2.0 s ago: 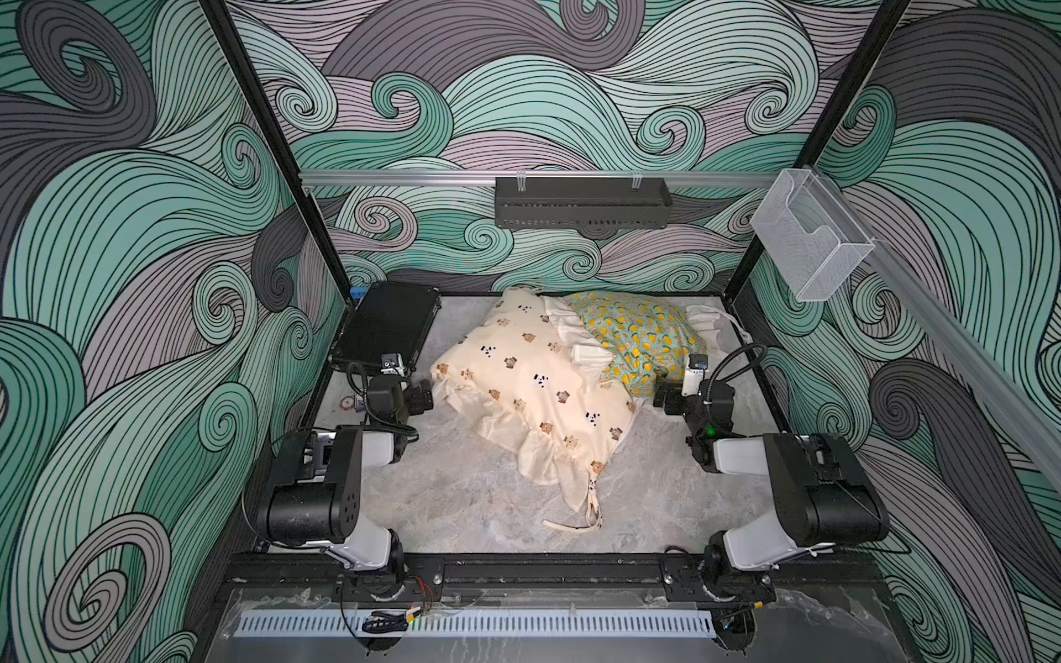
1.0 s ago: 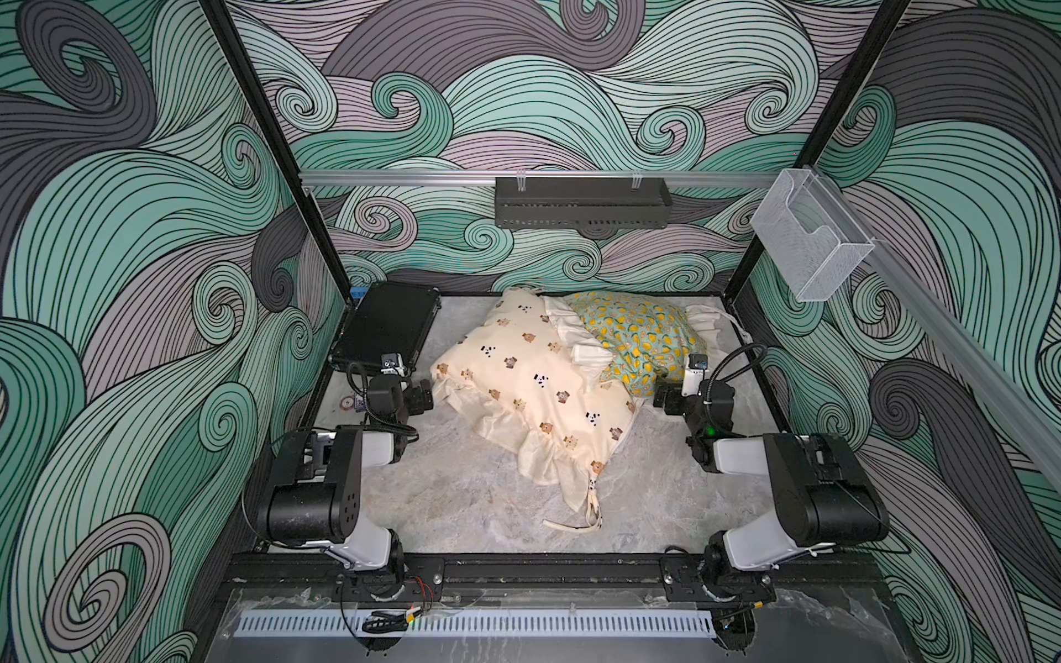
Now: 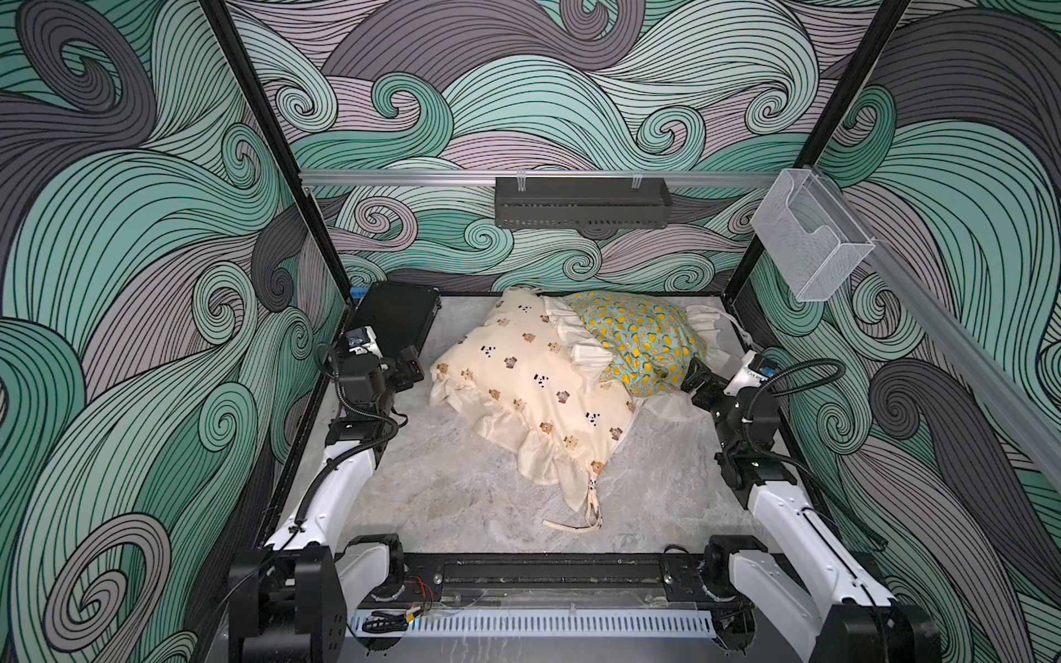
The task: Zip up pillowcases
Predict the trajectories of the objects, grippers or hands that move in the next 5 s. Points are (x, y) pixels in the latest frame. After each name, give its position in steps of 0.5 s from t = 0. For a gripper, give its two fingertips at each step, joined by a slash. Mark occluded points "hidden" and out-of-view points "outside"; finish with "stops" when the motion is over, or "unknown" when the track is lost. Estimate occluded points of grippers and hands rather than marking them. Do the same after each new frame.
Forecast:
cream animal-print pillow: (534, 386) (534, 386) (534, 386) (534, 386) (534, 386) (534, 386) (533, 386) (525, 385) (509, 385) stops
green lemon-print pillow: (635, 343) (635, 343) (635, 343) (635, 343) (635, 343) (635, 343) (635, 344) (632, 351) (628, 363) stops
robot's left gripper: (373, 362)/(413, 348) (400, 385)/(431, 364) (449, 431)/(477, 409) (491, 454)/(522, 432) (517, 453)/(542, 433) (533, 440)/(542, 433) (532, 438)/(533, 437) (498, 432)/(499, 431) (451, 428)/(451, 428) (435, 413)/(435, 412) (427, 415)/(427, 415)
robot's right gripper: (693, 359)/(731, 377) (669, 376)/(701, 397) (621, 395)/(657, 406) (572, 392)/(608, 395) (547, 359)/(583, 359) (540, 350)/(578, 349) (554, 349)/(592, 349) (581, 354)/(619, 357) (607, 365)/(648, 370) (579, 381)/(618, 382) (609, 380)/(649, 387)

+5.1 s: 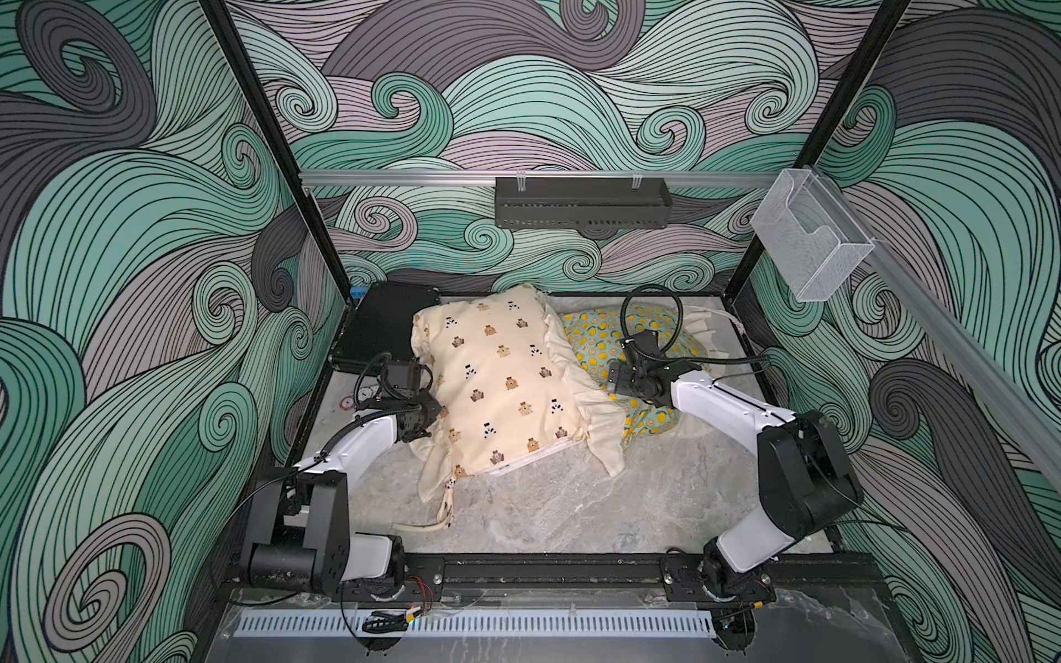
robot's left gripper: (428, 415)/(429, 415) (417, 427)/(433, 412) (429, 475)/(448, 458) (452, 486)/(466, 472) (461, 472)/(467, 466) (457, 472)/(467, 461) (464, 474)/(472, 462) (465, 471)/(467, 470) (464, 469)/(465, 469) (465, 464)/(465, 464) (470, 462)/(471, 462)
robot's right gripper: (614, 378)/(654, 386) (605, 376)/(645, 382) (566, 433)/(605, 425) (544, 464)/(581, 452) (543, 462)/(579, 452) (535, 470)/(571, 457) (532, 470)/(567, 458) (527, 475)/(562, 462) (522, 484)/(556, 468) (507, 496)/(528, 480) (495, 492)/(505, 483)

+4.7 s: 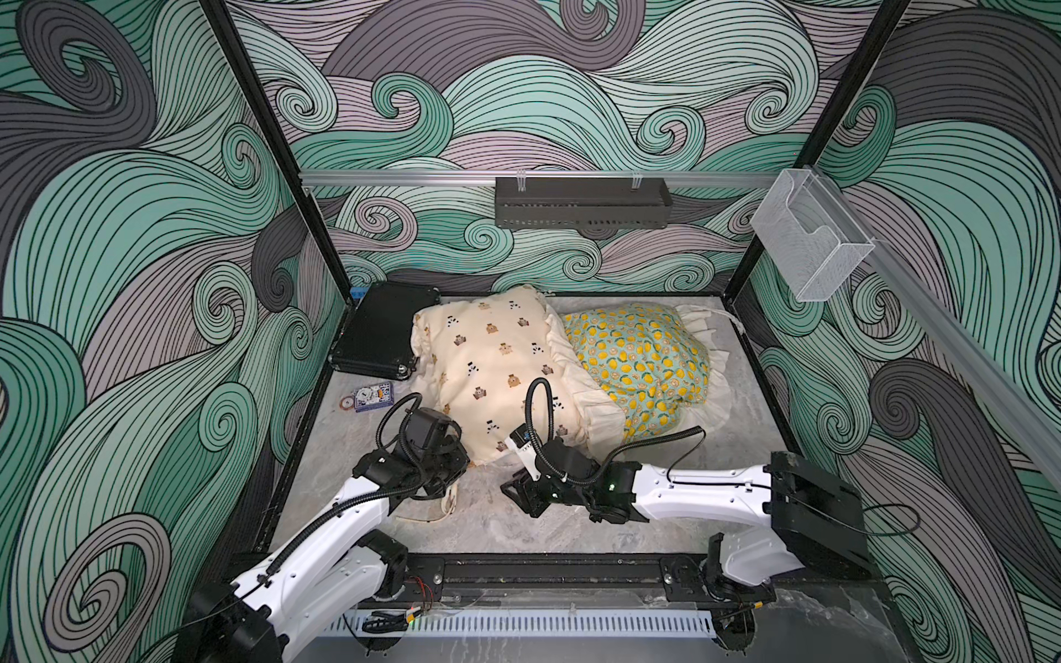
robot's left gripper: (468, 463)/(468, 463) (471, 463)/(471, 462) (471, 462)/(472, 462) (472, 462)/(473, 461) (472, 461)/(473, 461) (468, 458)/(469, 458) (451, 447)/(451, 446) (466, 471)/(479, 458) (478, 466)/(483, 458) (475, 462)/(476, 462) (462, 459)/(462, 458)
robot's right gripper: (501, 490)/(514, 479) (492, 488)/(502, 479) (485, 473)/(497, 463) (484, 468)/(492, 461) (486, 463)/(489, 460) (490, 464)/(491, 463) (498, 472)/(499, 472) stops

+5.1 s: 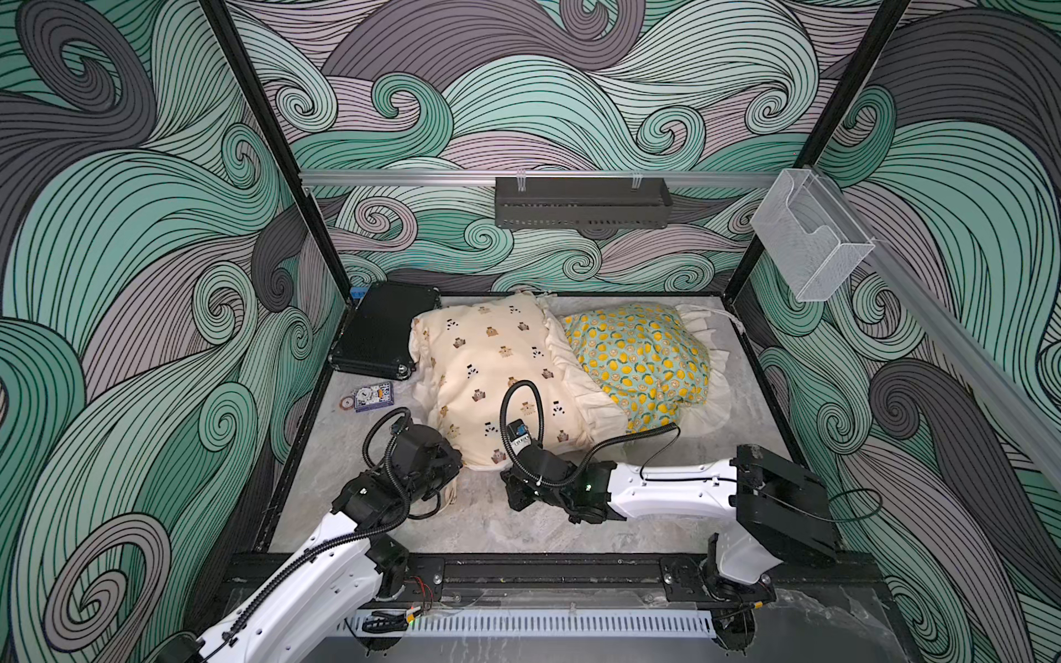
cream animal-print pillow: (499, 380) (494, 381) (487, 381) (479, 380) (471, 382) stops
robot's left gripper: (457, 456)/(458, 455) (429, 436)/(430, 436) (406, 426)/(407, 425) (392, 413)/(393, 412) (371, 415)/(372, 414) (380, 434)/(386, 426) (382, 417)/(402, 392) (492, 421)/(516, 408) (570, 426)/(597, 420) (599, 442)/(622, 439) (611, 436)/(612, 436)
robot's right gripper: (503, 475)/(504, 474) (515, 472)/(516, 471) (527, 477)/(528, 477) (539, 478)/(540, 478) (518, 469)/(519, 468) (520, 469)/(527, 465) (537, 443)/(563, 430) (615, 427)/(656, 428) (651, 426)/(689, 443) stops

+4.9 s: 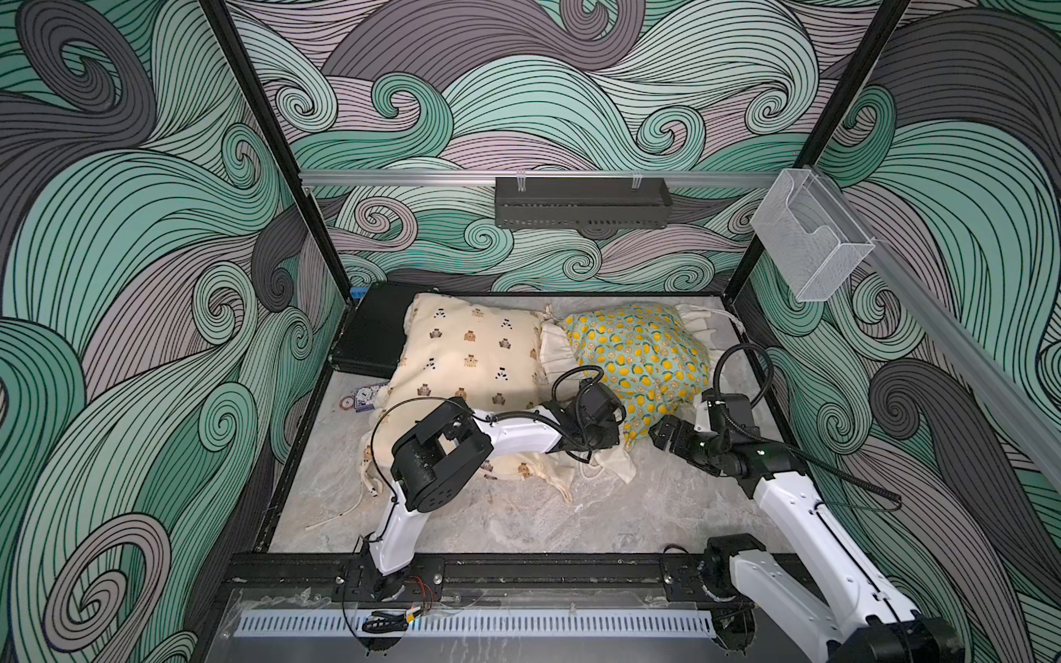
robot's left gripper: (610, 437)/(613, 436) (612, 419)/(613, 419) (584, 383)/(585, 383) (563, 385)/(563, 385) (562, 386)/(563, 386) (562, 385)/(563, 385) (562, 386)/(563, 385) (563, 386)/(564, 386) (563, 366)/(564, 366) (546, 360)/(546, 359) (526, 385)/(546, 374)
robot's right gripper: (650, 431)/(687, 450) (652, 404)/(688, 422) (648, 393)/(684, 413) (649, 405)/(686, 426) (671, 426)/(696, 445) (665, 439)/(691, 458) (662, 449)/(685, 463) (667, 449)/(676, 454) (701, 433)/(702, 433) (723, 415)/(724, 416) (700, 417)/(701, 418)

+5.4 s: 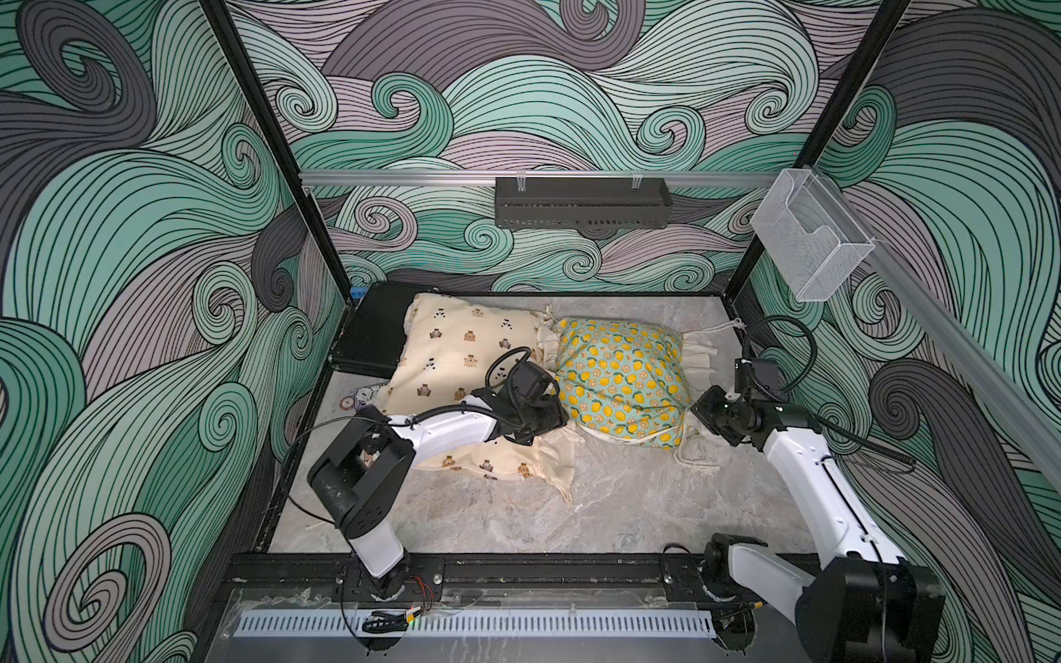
robot's left gripper: (543, 426)/(566, 416) (551, 416)/(560, 411) (557, 403)/(558, 403) (555, 430)/(555, 429) (562, 426)/(563, 426) stops
robot's right gripper: (699, 412)/(700, 413) (698, 410)/(699, 411) (701, 409)/(702, 410) (716, 399)/(719, 401) (690, 405)/(719, 417) (608, 454)/(625, 454) (565, 451)/(576, 452) (557, 447)/(568, 447) (558, 442)/(570, 443) (556, 434)/(566, 435) (562, 433)/(568, 433)

